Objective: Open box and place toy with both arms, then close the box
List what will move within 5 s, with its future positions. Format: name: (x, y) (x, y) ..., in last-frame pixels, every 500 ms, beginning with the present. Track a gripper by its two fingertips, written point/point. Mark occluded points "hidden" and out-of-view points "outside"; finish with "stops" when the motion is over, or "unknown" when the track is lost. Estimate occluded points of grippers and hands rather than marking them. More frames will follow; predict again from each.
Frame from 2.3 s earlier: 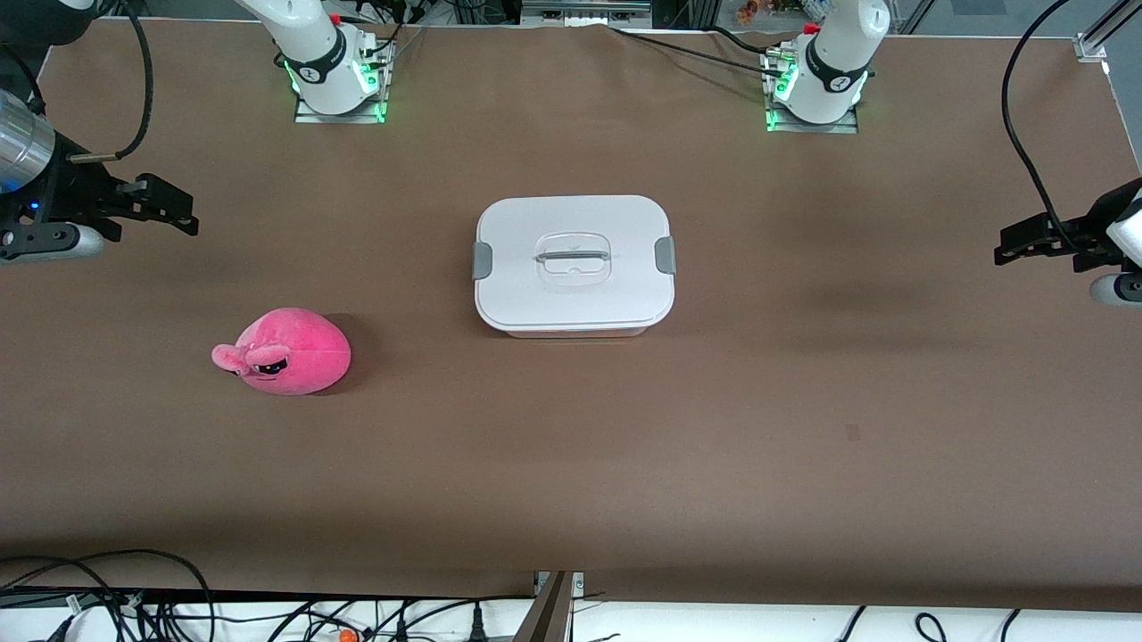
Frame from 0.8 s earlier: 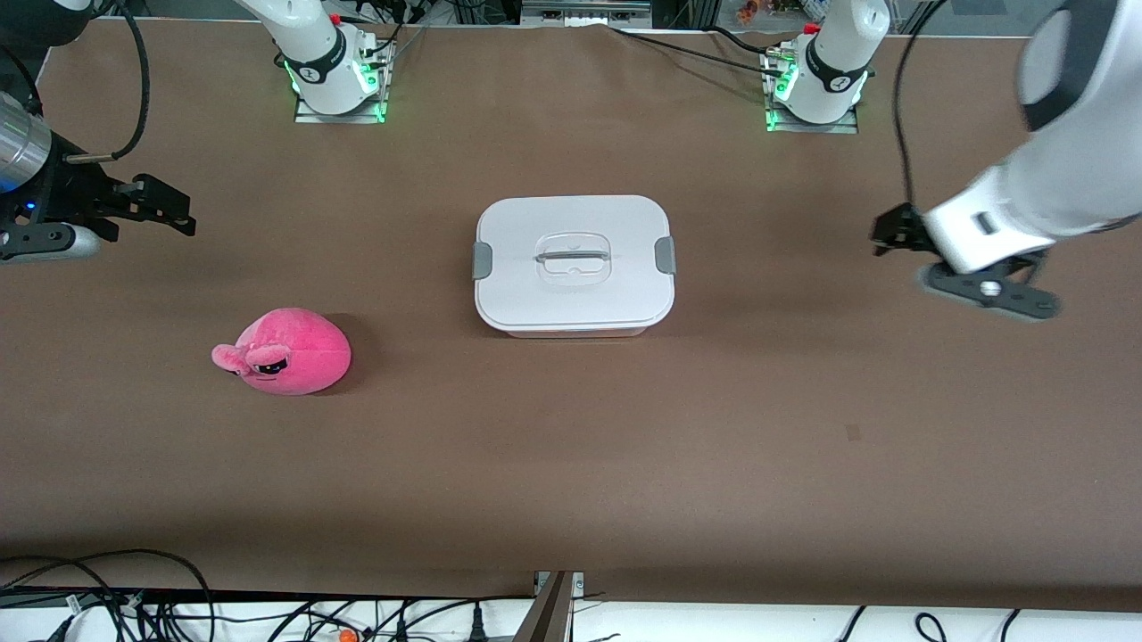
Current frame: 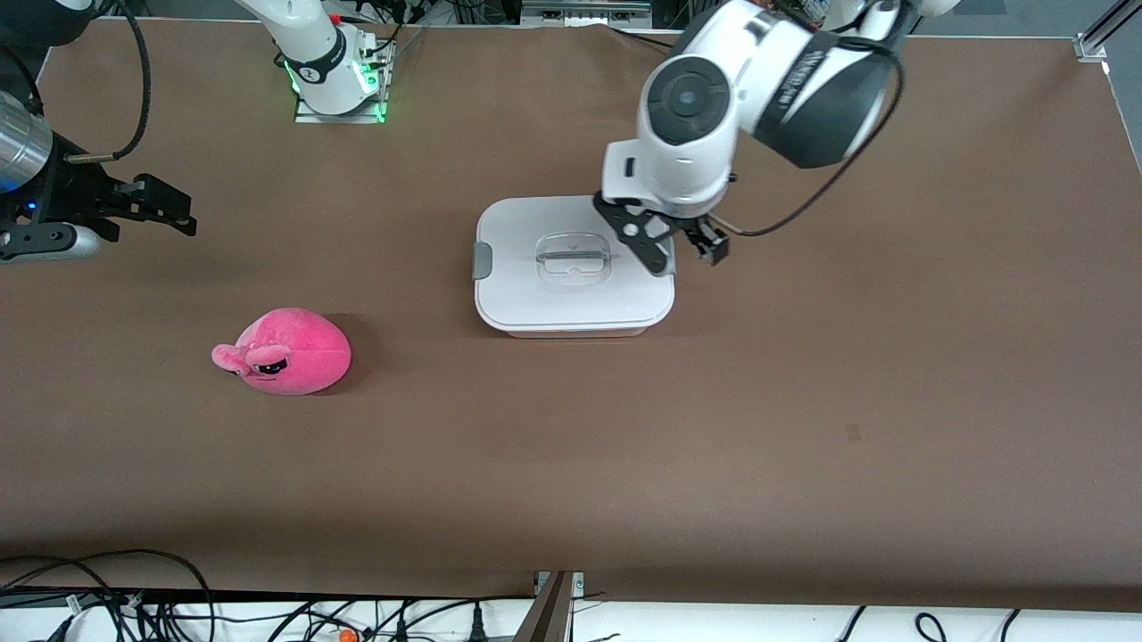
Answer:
white lid with grey latches: (575, 262) (575, 262) (575, 262) (575, 262) (573, 264) (582, 257) (639, 257) (806, 303) (935, 327) (959, 328) (956, 328)
robot's left gripper: (661, 207)/(700, 251) (596, 211)/(619, 259) (574, 231)/(582, 280) (579, 234)/(585, 281) (577, 250)/(578, 261) (577, 246)/(577, 249) (635, 231)/(637, 235) (829, 295)/(832, 299) (966, 315)/(969, 320) (981, 317)/(984, 322) (977, 317)/(979, 322)
robot's right gripper: (119, 234)/(190, 229) (119, 235)/(190, 230) (118, 235)/(189, 230) (116, 238)/(187, 233) (106, 241)/(177, 238) (119, 243)/(188, 240) (160, 287)/(223, 282) (195, 324)/(251, 320) (210, 338)/(264, 333) (231, 346)/(277, 342) (250, 347)/(268, 345)

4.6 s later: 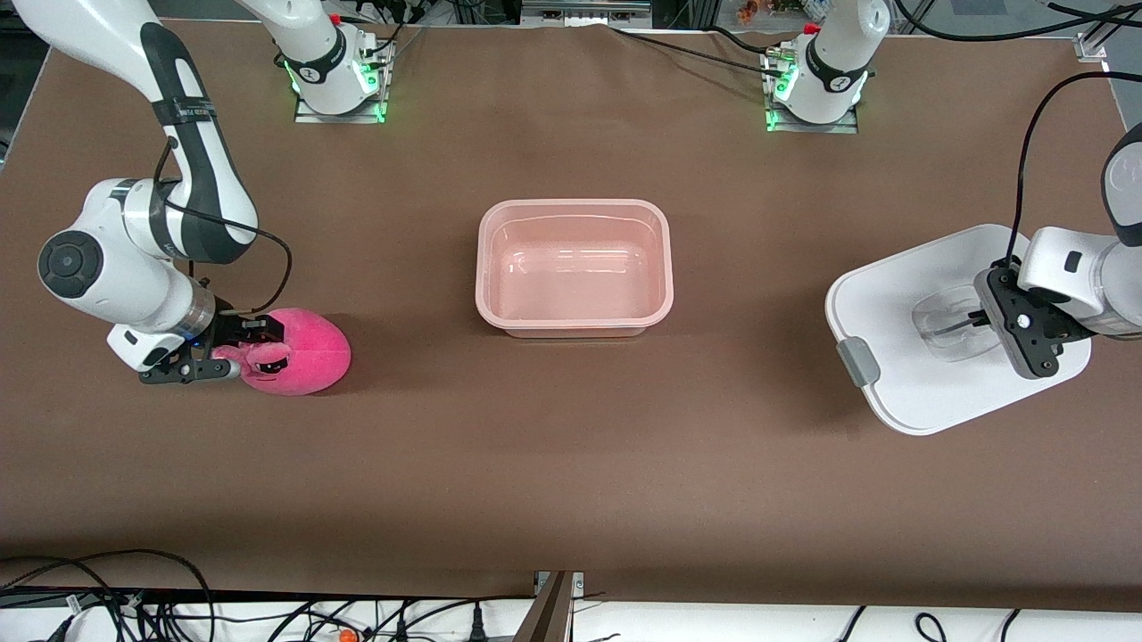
pink plush toy: (287, 351) (289, 351) (311, 334) (384, 277) (453, 224) (488, 230) (516, 247) (530, 265) (540, 276) (561, 279) (570, 280)
robot's right gripper: (235, 346)/(277, 343) (253, 347)/(266, 345) (279, 331)/(285, 330) (350, 272)/(355, 270) (451, 211)/(454, 207) (508, 201)/(510, 197) (524, 232)/(526, 227) (533, 257)/(534, 253) (550, 285)/(555, 270) (574, 301)/(594, 258) (570, 305)/(599, 261)

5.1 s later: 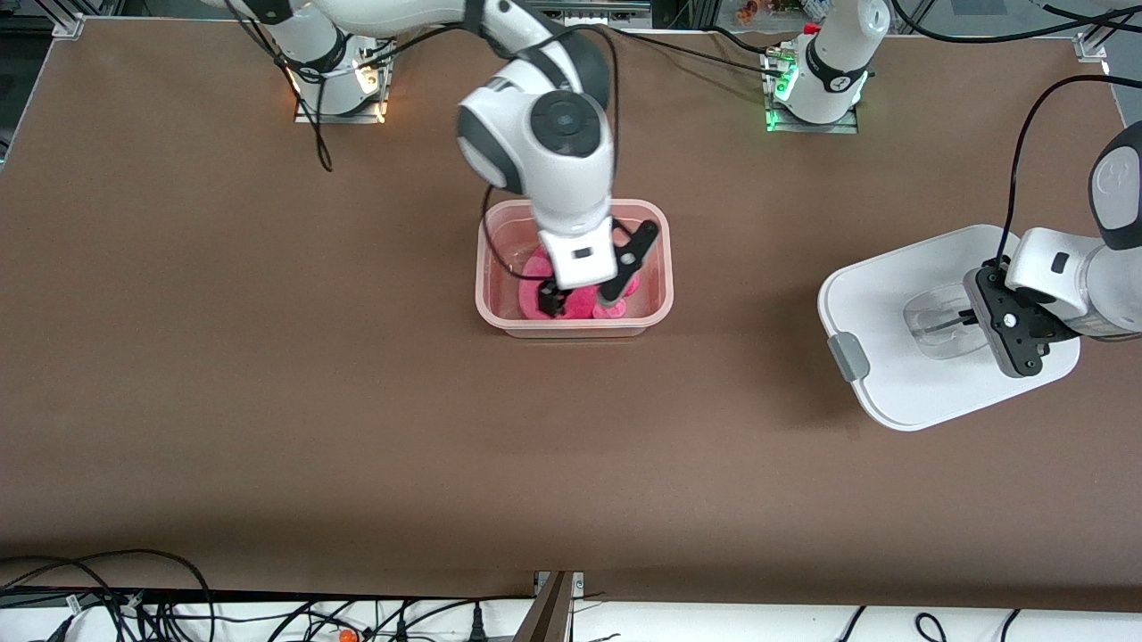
white lid with grey latches: (949, 328) (949, 328) (863, 319) (750, 297) (636, 274) (578, 263) stops
robot's left gripper: (971, 316)/(973, 321) (970, 316)/(972, 321) (890, 310)/(891, 315) (711, 264)/(711, 268) (600, 245)/(600, 250) (586, 255)/(586, 259) (578, 251)/(578, 254) (576, 252)/(577, 255) (572, 241)/(575, 268) (650, 285)/(674, 340) (800, 339)/(846, 391)
robot's right gripper: (555, 311)/(587, 266) (413, 304)/(467, 263) (262, 224)/(337, 202) (111, 197)/(190, 193) (104, 187)/(181, 182) (102, 193)/(177, 187) (82, 211)/(161, 206) stops

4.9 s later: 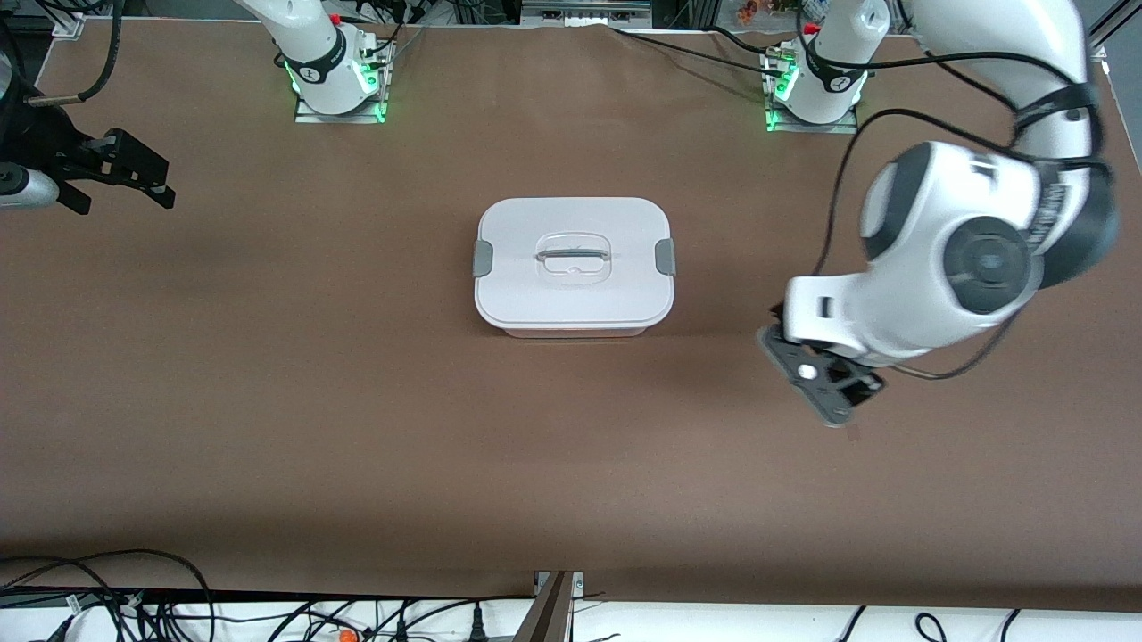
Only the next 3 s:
robot's left gripper: (781, 335)/(824, 387) (889, 354)/(946, 400) (920, 348)/(984, 376) (975, 293)/(1049, 308) (991, 232)/(1069, 245) (1006, 242)/(1086, 258) (1003, 246)/(1082, 262)

